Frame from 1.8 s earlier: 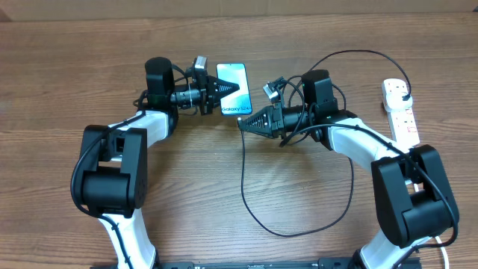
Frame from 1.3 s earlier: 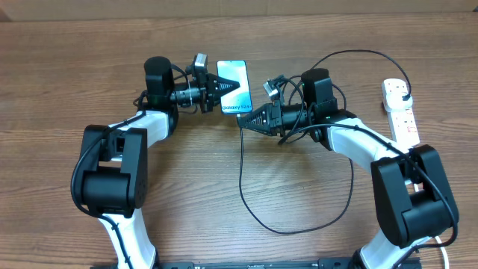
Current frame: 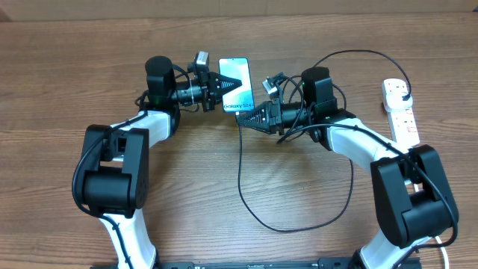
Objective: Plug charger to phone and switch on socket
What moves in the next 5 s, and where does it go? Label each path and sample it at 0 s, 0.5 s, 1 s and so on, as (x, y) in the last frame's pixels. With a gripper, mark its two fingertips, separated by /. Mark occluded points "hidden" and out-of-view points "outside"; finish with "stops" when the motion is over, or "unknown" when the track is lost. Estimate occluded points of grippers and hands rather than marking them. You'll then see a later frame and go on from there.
Galaxy smartphone with blue screen: (236, 85) (236, 85) (233, 84) (233, 84) (235, 83) (235, 84) (235, 85) (235, 85) (234, 90) (232, 101) (230, 111)
robot's left gripper: (242, 84)/(242, 84) (241, 84)/(241, 83) (238, 84)/(238, 83) (238, 83)/(238, 82) (240, 83)/(240, 82) (241, 84)/(241, 83) (241, 85)/(241, 85) (241, 85)/(241, 85) (246, 93)/(246, 92) (237, 91)/(237, 91) (233, 115)/(233, 114)
robot's right gripper: (240, 121)/(240, 121) (240, 120)/(241, 120) (241, 120)/(241, 120) (241, 118)/(241, 118) (241, 117)/(241, 117) (241, 118)/(241, 118) (241, 118)/(241, 118) (241, 118)/(241, 118) (241, 114)/(244, 117) (249, 117)/(254, 121) (273, 124)/(283, 126)

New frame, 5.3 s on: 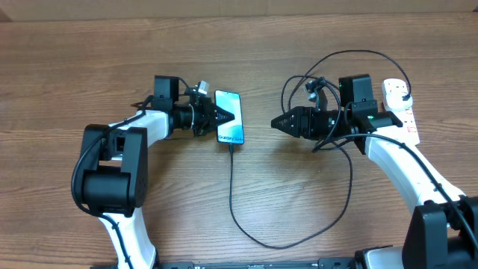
Galaxy smartphone with blue screen: (229, 117) (229, 123) (229, 124) (226, 126) (225, 128) stops
robot's left gripper: (234, 118)/(234, 117) (233, 123)/(234, 123) (227, 129)/(234, 124) (225, 130)/(230, 127) (221, 132)/(230, 126) (211, 136)/(225, 127) (194, 140)/(213, 126) (180, 147)/(207, 128) (176, 136)/(205, 121) (200, 107)/(233, 109) (199, 107)/(233, 110)
robot's right gripper: (274, 124)/(284, 125) (274, 126)/(285, 127) (274, 126)/(285, 128) (274, 127)/(285, 128) (274, 127)/(285, 129) (274, 127)/(286, 129) (300, 118)/(314, 123) (404, 94)/(404, 95) (417, 109)/(417, 109) (415, 108)/(415, 108) (409, 112)/(409, 112)

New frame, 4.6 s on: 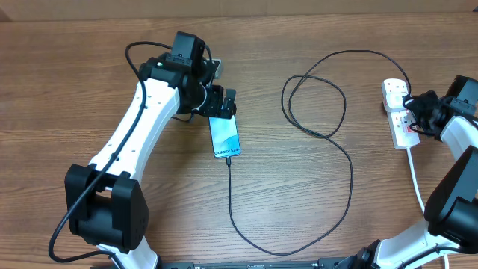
robot's left gripper: (200, 107)/(233, 110) (199, 107)/(233, 110) (199, 107)/(233, 110) (199, 107)/(233, 110) (199, 107)/(233, 110) (199, 108)/(232, 111) (196, 115)/(230, 117) (202, 130)/(235, 135) (184, 173)/(222, 185) (168, 190)/(209, 199) (167, 192)/(208, 200)
robot's right gripper: (415, 108)/(415, 108) (410, 112)/(410, 112) (410, 110)/(410, 110) (410, 110)/(410, 110) (408, 111)/(408, 111) (406, 113)/(406, 113) (403, 96)/(403, 96) (346, 126)/(346, 126) (308, 167)/(339, 167) (306, 166)/(337, 169) (302, 168)/(332, 173)

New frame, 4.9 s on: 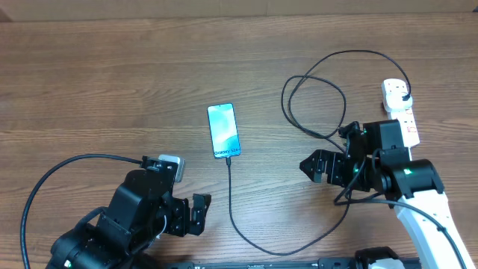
robot's left gripper: (168, 190)/(209, 198) (122, 184)/(166, 182) (96, 155)/(142, 151) (86, 150)/(133, 145) (106, 153)/(147, 148) (122, 160)/(159, 156) stops
robot's right gripper: (303, 167)/(333, 172) (301, 169)/(331, 175) (301, 169)/(331, 176) (301, 169)/(331, 176) (301, 169)/(331, 176) (301, 169)/(331, 176) (301, 169)/(331, 176) (302, 167)/(333, 173) (310, 121)/(344, 116) (330, 140)/(370, 126) (329, 154)/(367, 141)

